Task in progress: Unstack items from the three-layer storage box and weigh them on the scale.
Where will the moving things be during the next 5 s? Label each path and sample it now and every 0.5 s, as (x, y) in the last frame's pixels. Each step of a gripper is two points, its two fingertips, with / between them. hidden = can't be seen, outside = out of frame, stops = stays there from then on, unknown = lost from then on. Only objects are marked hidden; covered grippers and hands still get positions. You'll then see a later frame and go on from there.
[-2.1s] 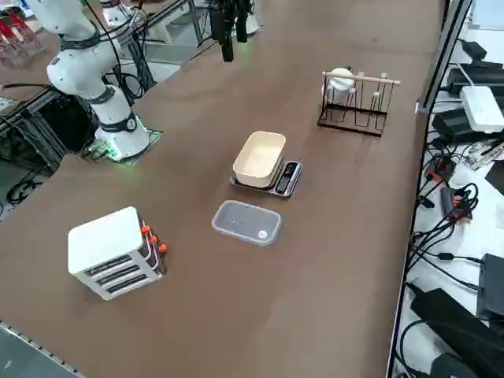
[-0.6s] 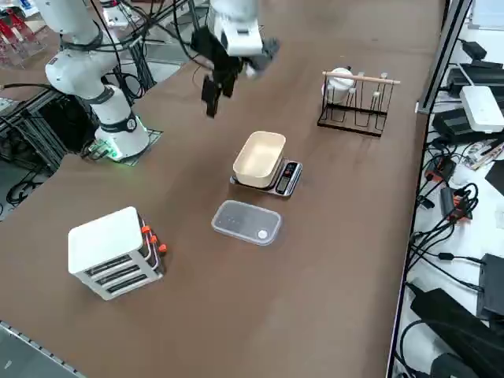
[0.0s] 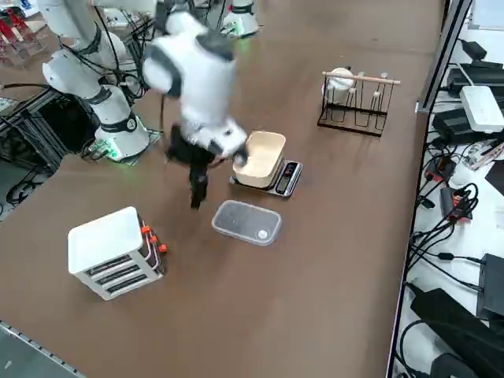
gripper: (196, 204)/(194, 178) (162, 235)/(155, 213) (158, 229)/(154, 215) (153, 234)/(149, 220) (147, 237)/(145, 223) (147, 237)/(145, 224) (147, 237)/(146, 225) (147, 238)/(146, 228) (147, 235)/(146, 231) (147, 234)/(147, 231) (151, 232)/(150, 229)

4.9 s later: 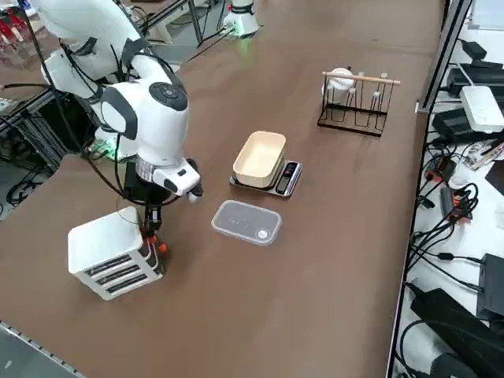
smoky transparent drawer with orange knob: (119, 240) (142, 231) (151, 227) (159, 224) (164, 222) stops
brown toy chicken drumsticks: hidden (143, 236) (150, 233) (158, 231) stops
gripper: (148, 234)/(148, 230) (173, 225)/(173, 222) (196, 217)/(195, 214) (200, 219)/(195, 202) (199, 189)/(194, 164) (174, 217)/(171, 199) (168, 229)/(165, 211) (171, 230)/(168, 213) (168, 233)/(165, 216) (164, 239)/(162, 222) (165, 240)/(164, 224)

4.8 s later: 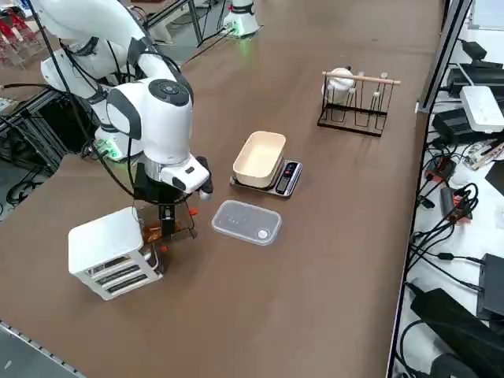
brown toy chicken drumsticks: (158, 231) (157, 228) (155, 224) (169, 215) (187, 204) (224, 165) (246, 149) (254, 155) (261, 161) stops
gripper: (165, 240)/(164, 223) (165, 238)/(164, 225) (159, 232)/(159, 221) (166, 223)/(167, 211) (190, 210)/(191, 199) (226, 172)/(227, 161) (253, 144)/(256, 135) (256, 151)/(261, 138) (253, 155)/(260, 134) (226, 180)/(226, 172) (212, 209)/(212, 209)

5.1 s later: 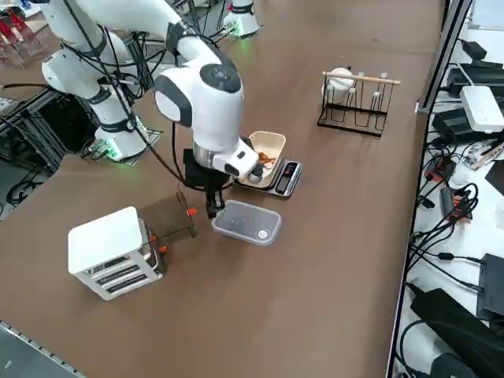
smoky transparent drawer with orange knob: (164, 222) (148, 228) (131, 235) (125, 237) (119, 240) stops
gripper: (210, 214)/(210, 213) (191, 222)/(191, 221) (167, 232)/(167, 231) (152, 237)/(152, 237) (152, 237)/(152, 236) (181, 232)/(180, 219) (186, 242)/(180, 217) (175, 247)/(171, 226) (164, 248)/(161, 232) (159, 249)/(157, 235) (156, 249)/(154, 237)

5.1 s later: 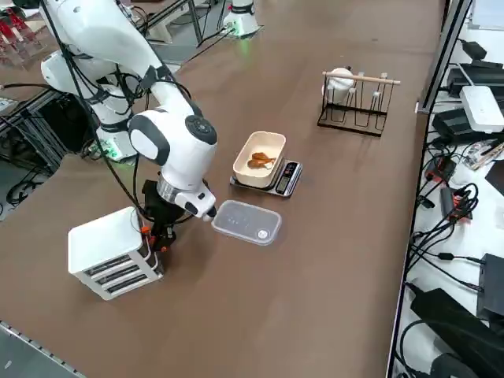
smoky transparent drawer with orange knob: (128, 250) (128, 250) (128, 250) (128, 250) (140, 245) (153, 239) (166, 234) stops
gripper: (155, 249)/(153, 238) (155, 245)/(154, 242) (155, 245)/(154, 242) (156, 245)/(156, 241) (173, 237)/(172, 234) (192, 228)/(191, 225) (197, 227)/(196, 224) (200, 226)/(199, 223) (215, 225)/(210, 207) (203, 210)/(203, 187) (174, 232)/(178, 212)

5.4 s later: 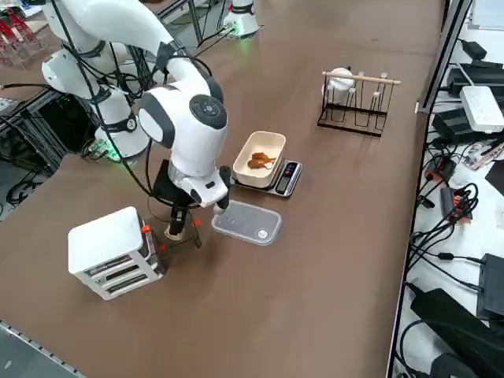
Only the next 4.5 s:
beige toy dumpling: (175, 231) (175, 231) (173, 231) (170, 231) (167, 231) (170, 227) (176, 221) (182, 216) (213, 182) (244, 147)
gripper: (172, 233)/(176, 213) (174, 238)/(178, 218) (176, 242)/(179, 223) (175, 245)/(179, 225) (174, 241)/(177, 228) (170, 232)/(172, 225) (171, 231)/(173, 224) (194, 223)/(196, 215) (220, 190)/(222, 182) (252, 157)/(255, 150)

